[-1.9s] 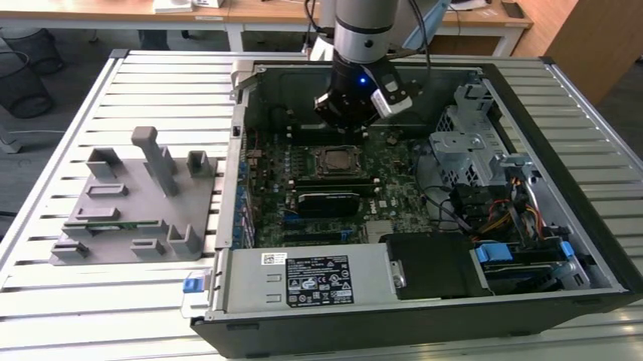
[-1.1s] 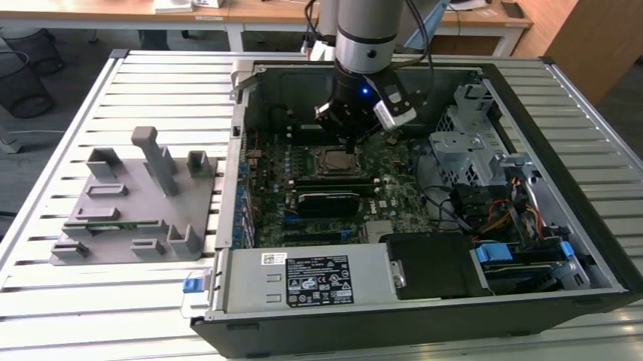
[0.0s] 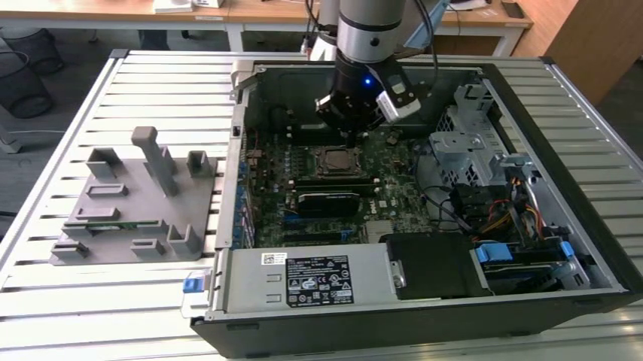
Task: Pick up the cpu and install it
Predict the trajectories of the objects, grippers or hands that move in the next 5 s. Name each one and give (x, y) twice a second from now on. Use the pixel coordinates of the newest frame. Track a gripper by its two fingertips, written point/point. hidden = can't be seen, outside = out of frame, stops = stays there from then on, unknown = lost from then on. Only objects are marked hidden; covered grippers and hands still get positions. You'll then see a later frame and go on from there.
gripper: (349, 149)/(349, 149) (350, 153)/(350, 153) (351, 158)/(350, 158) (351, 158)/(350, 158) (351, 159)/(350, 159) (350, 164)/(350, 164) (344, 165)/(343, 165) (344, 167)/(343, 167) (340, 168)/(340, 168) (335, 169)/(335, 169) (332, 171)/(332, 171)

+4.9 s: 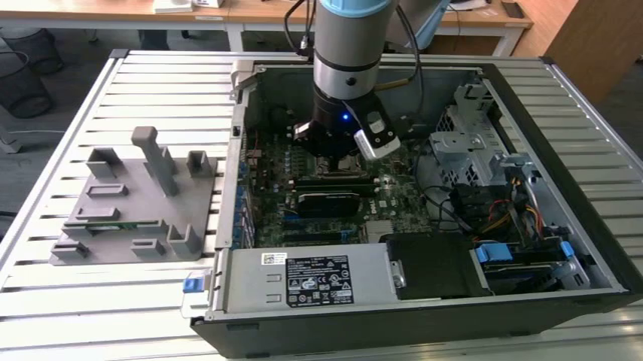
gripper: (333, 170)/(332, 170) (332, 173)/(331, 173) (331, 175)/(331, 175) (331, 172)/(330, 172) (330, 175)/(329, 175) (327, 177)/(326, 177) (326, 179)/(325, 179) stops

